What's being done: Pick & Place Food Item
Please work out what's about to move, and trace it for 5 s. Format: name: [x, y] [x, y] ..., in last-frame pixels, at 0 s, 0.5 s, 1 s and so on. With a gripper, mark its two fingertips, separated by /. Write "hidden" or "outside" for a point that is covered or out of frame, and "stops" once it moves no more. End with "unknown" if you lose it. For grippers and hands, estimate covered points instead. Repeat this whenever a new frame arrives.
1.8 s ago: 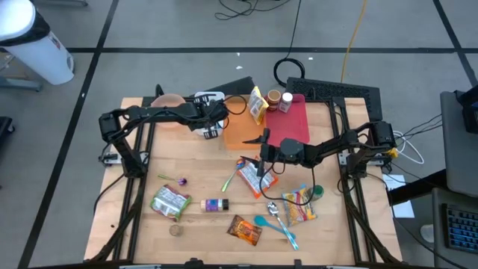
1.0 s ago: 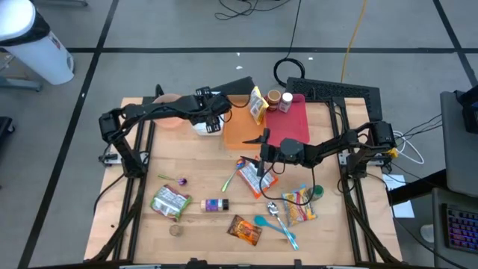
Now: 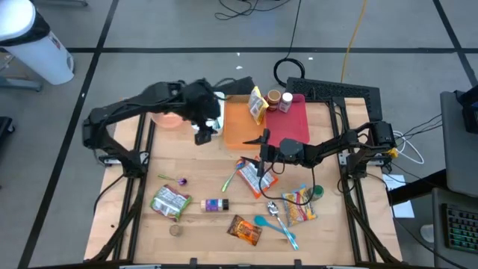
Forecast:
robot's left gripper: [215, 119]/[217, 132] [223, 147]/[221, 159] [221, 159]/[219, 172] [223, 165]/[222, 177] [204, 175]/[203, 186] [182, 171]/[183, 183] [183, 175]/[184, 186] [183, 175]/[184, 186] [184, 176]/[185, 181] [193, 168]/[194, 173] [205, 148]/[206, 154]
robot's right gripper: [241, 156]/[243, 143] [240, 156]/[243, 143] [240, 155]/[242, 143] [239, 161]/[241, 150] [239, 169]/[241, 157] [236, 173]/[238, 162] [230, 172]/[231, 160] [232, 170]/[231, 159] [232, 172]/[231, 160] [232, 171]/[231, 160] [227, 160]/[227, 153]

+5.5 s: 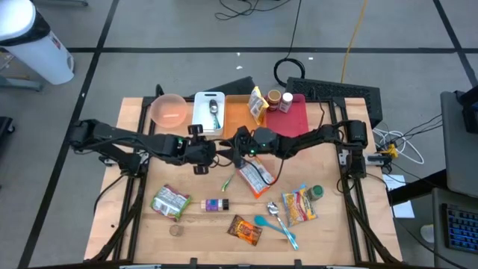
iridescent purple spoon: hidden hidden hidden hidden hidden hidden hidden [218, 167] [225, 180] [228, 186] [224, 175]
robot's left gripper: [210, 141]/[210, 148] [215, 142]/[215, 148] [217, 142]/[217, 148] [217, 142]/[217, 148] [218, 142]/[218, 149] [221, 141]/[222, 150] [213, 136]/[214, 145] [195, 148]/[195, 158] [213, 162]/[211, 171] [223, 166]/[220, 175] [221, 168]/[219, 177]
robot's right gripper: [217, 150]/[219, 143] [217, 149]/[220, 142] [218, 148]/[220, 143] [219, 145]/[219, 144] [219, 144]/[219, 144] [219, 145]/[219, 145] [221, 142]/[221, 142] [226, 152]/[226, 152] [231, 168]/[231, 168] [234, 173]/[234, 173] [231, 164]/[231, 164]

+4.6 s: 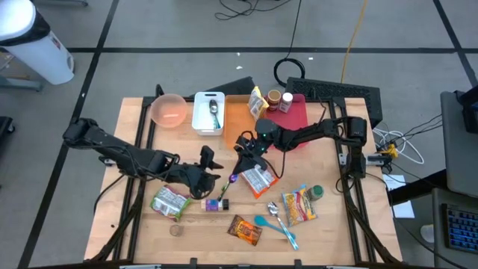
iridescent purple spoon: [229, 186] [223, 173] [222, 167] [221, 162] [221, 162] [222, 161] [221, 161] [220, 155] [216, 131] [213, 112] hidden
robot's left gripper: [224, 167]/[222, 176] [221, 169]/[218, 177] [220, 166]/[217, 173] [219, 160]/[216, 166] [218, 162]/[217, 164] [218, 163]/[218, 164] [218, 163]/[218, 163] [215, 156]/[215, 156] [213, 130]/[213, 131] [212, 114]/[213, 114] [211, 111]/[211, 112]
robot's right gripper: [234, 173]/[234, 173] [231, 161]/[231, 161] [231, 157]/[231, 157] [230, 152]/[230, 152] [231, 152]/[231, 152] [230, 152]/[230, 152] [230, 150]/[229, 150] [231, 138]/[227, 136] [233, 143]/[227, 137] [227, 159]/[222, 152] [232, 164]/[229, 157]

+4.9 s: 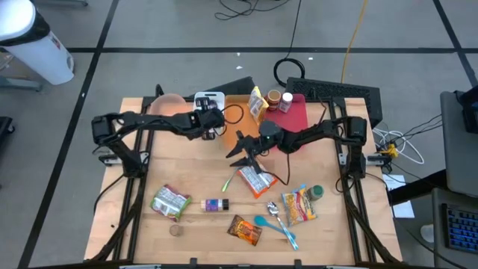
robot's left gripper: [211, 112]/[211, 112] [213, 109]/[213, 110] [213, 111]/[213, 112] [213, 112]/[213, 114] [213, 104]/[215, 112] [201, 96]/[208, 106] [181, 125]/[181, 137] [194, 161]/[192, 172] [196, 159]/[194, 169] [199, 161]/[197, 171] [193, 155]/[192, 166]
robot's right gripper: [230, 164]/[227, 157] [239, 160]/[238, 151] [246, 159]/[245, 150] [246, 159]/[245, 151] [246, 159]/[245, 151] [246, 153]/[246, 145] [246, 146]/[246, 138] [245, 151]/[244, 144] [249, 180]/[245, 171] stops

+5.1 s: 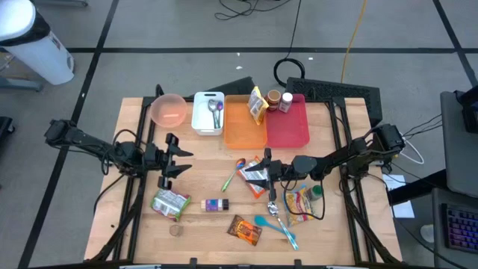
robot's left gripper: [194, 155]/[192, 166] [194, 156]/[193, 167] [194, 156]/[193, 166] [190, 151]/[189, 163] [184, 146]/[184, 158] [176, 141]/[178, 153] [173, 139]/[174, 151] [174, 140]/[176, 152] [176, 141]/[179, 153] [186, 137]/[189, 148] [204, 124]/[208, 135]
robot's right gripper: [246, 180]/[245, 171] [246, 180]/[245, 171] [246, 180]/[245, 171] [246, 180]/[245, 171] [246, 180]/[245, 171] [246, 179]/[245, 170] [247, 178]/[246, 169] [258, 175]/[257, 166] [267, 182]/[265, 172] [281, 182]/[278, 170] [302, 181]/[301, 168]

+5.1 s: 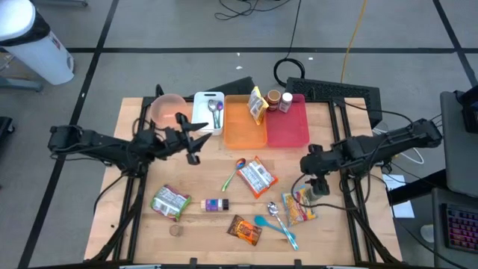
robot's left gripper: [210, 123]/[213, 133] [225, 122]/[228, 132] [227, 125]/[229, 135] stops
robot's right gripper: [306, 183]/[305, 171] [315, 194]/[316, 181] [318, 190]/[319, 177] [315, 196]/[316, 183] [316, 195]/[317, 182] [317, 197]/[317, 183] [318, 195]/[318, 181] [321, 197]/[320, 183] [317, 196]/[316, 183] [317, 194]/[317, 184] [321, 186]/[321, 176]

